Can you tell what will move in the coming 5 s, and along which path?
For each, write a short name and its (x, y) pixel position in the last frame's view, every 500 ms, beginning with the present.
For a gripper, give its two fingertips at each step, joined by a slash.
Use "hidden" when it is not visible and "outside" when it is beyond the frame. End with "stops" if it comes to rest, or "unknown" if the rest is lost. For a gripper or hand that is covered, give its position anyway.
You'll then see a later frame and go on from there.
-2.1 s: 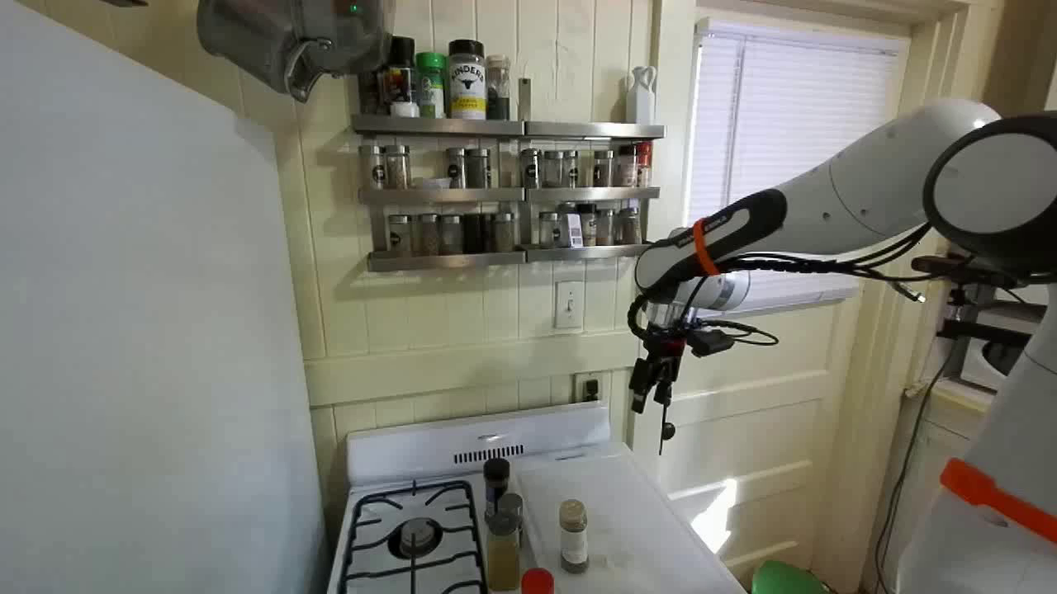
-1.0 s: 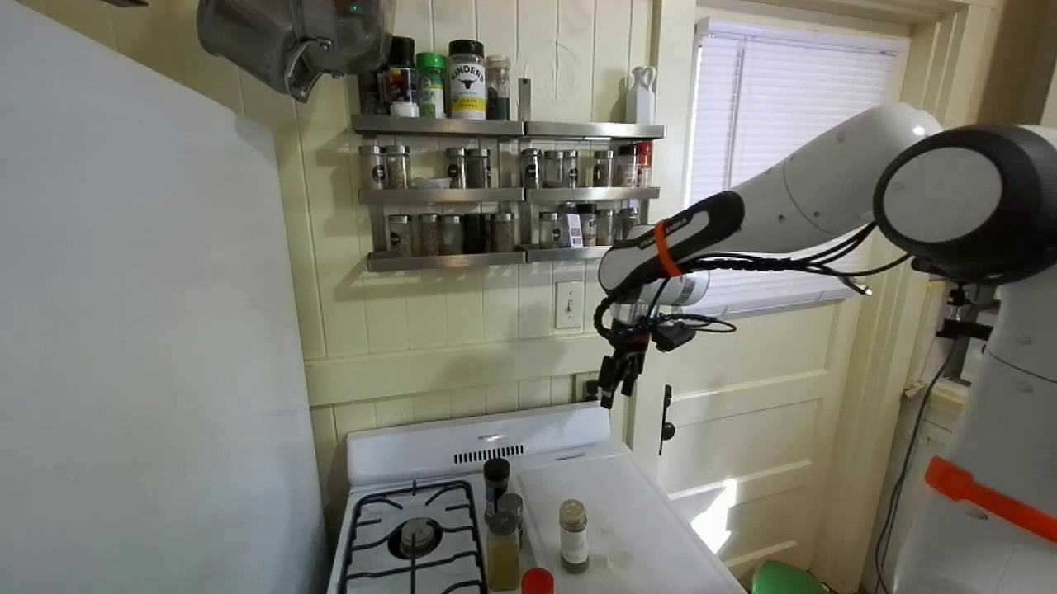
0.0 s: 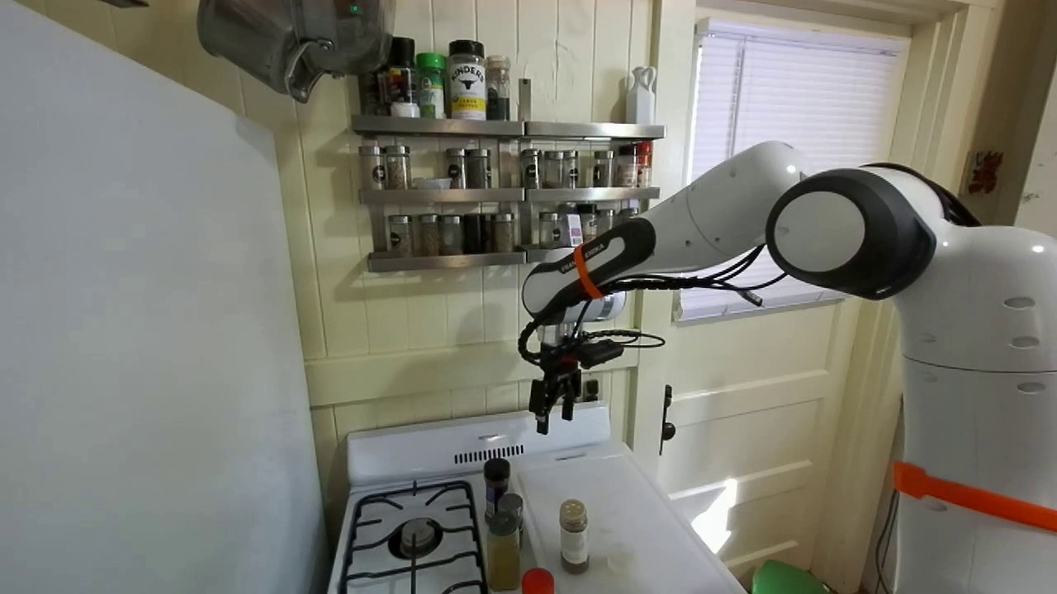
gripper: (568, 420)/(546, 433) (559, 422)/(538, 436) (536, 425)/(514, 439) (517, 436)/(495, 450) (508, 440)/(485, 455) (506, 434)/(479, 448) (499, 441)/(472, 455) (498, 450)/(470, 466) (500, 458)/(473, 474) (504, 464)/(477, 480) (503, 474)/(485, 484)

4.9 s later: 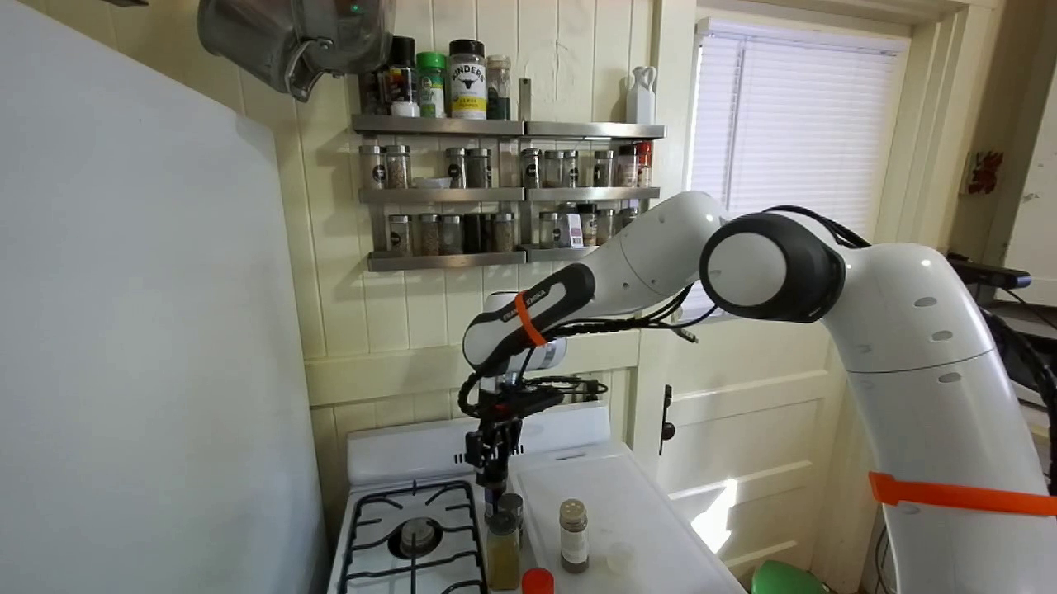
spice jar with black lid: (497, 490) (497, 489) (495, 473) (502, 457) (519, 455) (529, 462) (540, 469) (547, 475) (553, 477) (564, 469) (572, 469)
gripper: (503, 474)/(485, 484) (504, 473)/(487, 483) (503, 454)/(486, 463) (512, 440)/(494, 448) (531, 440)/(511, 446) (545, 452)/(523, 457) (557, 458)/(535, 459) (561, 460)/(539, 461) (569, 462)/(547, 462) (580, 456)/(558, 454) (588, 456)/(567, 453)

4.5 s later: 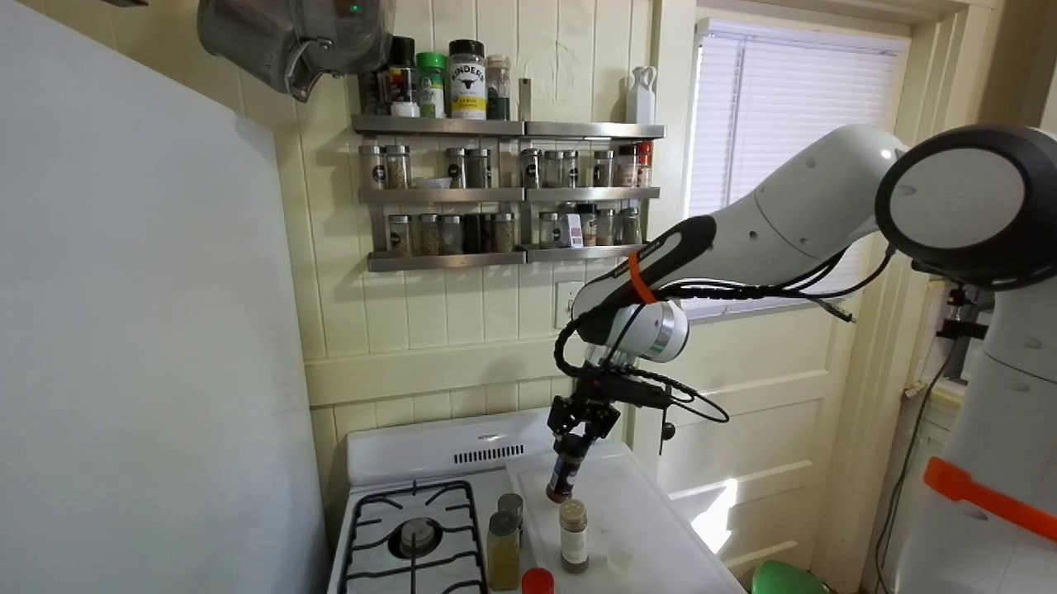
spice jar with black lid: (565, 469) (572, 469) (579, 469) (586, 469) (589, 470) (592, 472) (595, 473) (599, 469) (596, 462) (593, 455) (589, 453)
gripper: (580, 455)/(559, 454) (589, 456)/(568, 454) (598, 457)/(576, 454) (602, 454)/(581, 451) (604, 455)/(582, 452) (605, 457)/(583, 455) (607, 458)/(585, 456) (613, 453)/(590, 453) (613, 446)/(591, 450) (601, 438)/(580, 443) (600, 431)/(565, 438)

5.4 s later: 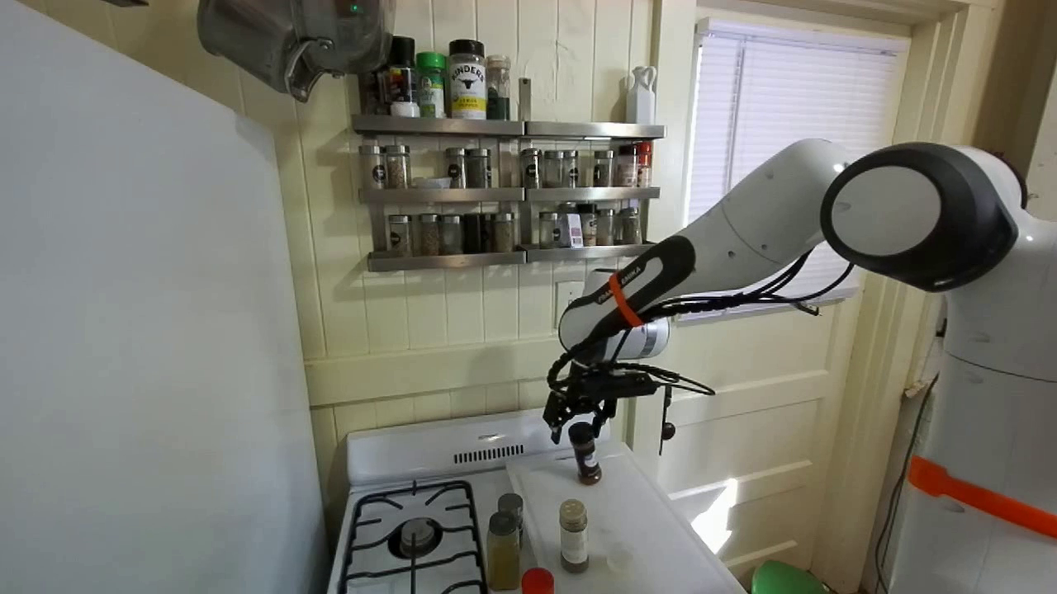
gripper: (594, 436)/(558, 442) (607, 443)/(568, 447) (613, 456)/(573, 461) (622, 469)/(582, 480) (623, 465)/(586, 483) (626, 462)/(590, 482) (629, 460)/(594, 481) (630, 463)/(594, 484) (631, 454)/(596, 474) (629, 445)/(594, 466) (619, 442)/(585, 461)

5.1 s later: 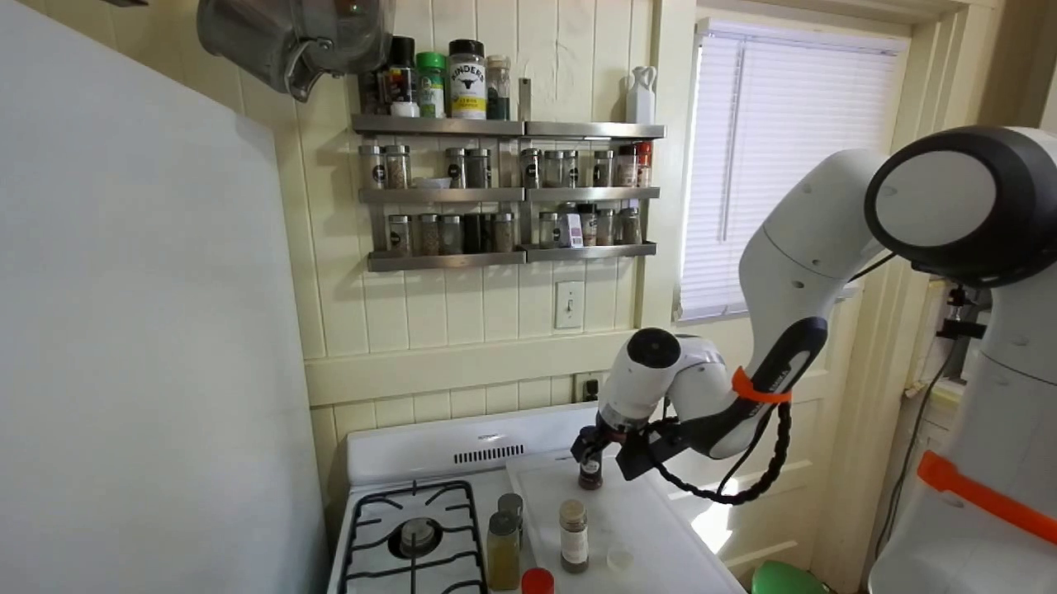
spice jar with black lid: (590, 457) (589, 457) (588, 457) (587, 457) (582, 457) (578, 457) (579, 444) (585, 420) (586, 392) (587, 354) (591, 337)
gripper: (618, 442)/(584, 461) (614, 444)/(580, 460) (607, 453)/(576, 468) (597, 462)/(581, 469) (595, 461)/(580, 468) (590, 461)/(576, 469) (585, 466)/(571, 476) (592, 441)/(577, 450) (596, 396)/(580, 405) (596, 361)/(579, 369) (601, 343)/(584, 352)

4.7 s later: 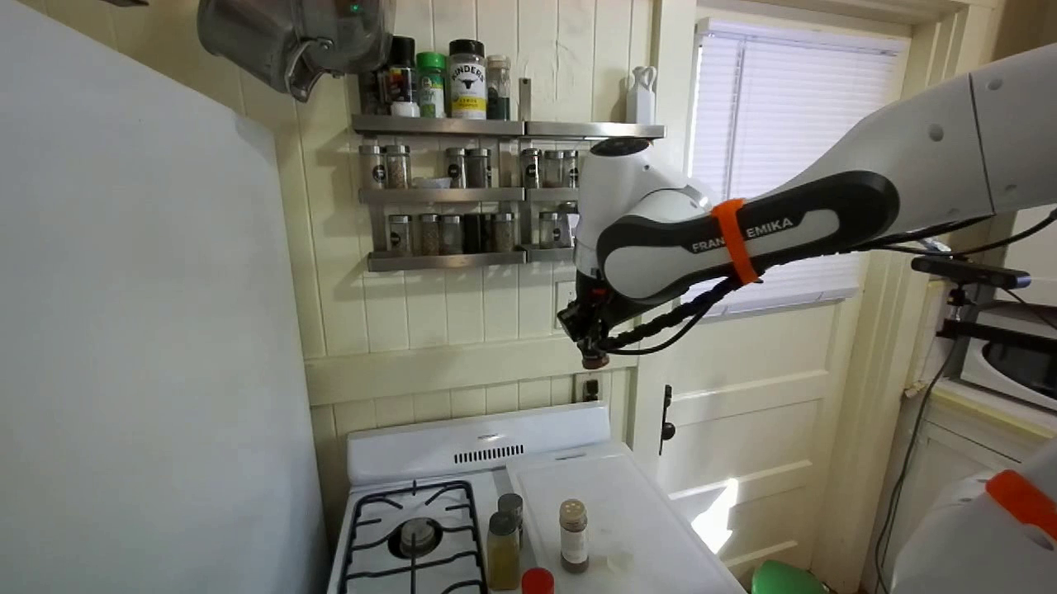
spice jar with black lid: (591, 335) (591, 338) (592, 323) (594, 302) (601, 261) (608, 222) (611, 195) (613, 176) (616, 158) (622, 124) (620, 107)
gripper: (601, 340)/(584, 349) (601, 344)/(584, 353) (600, 335)/(583, 344) (603, 308)/(586, 318) (612, 270)/(594, 279) (620, 223)/(602, 231) (623, 197)/(605, 205) (620, 200)/(602, 208) (628, 162)/(609, 171) (636, 128)/(617, 136) (630, 108)/(613, 117)

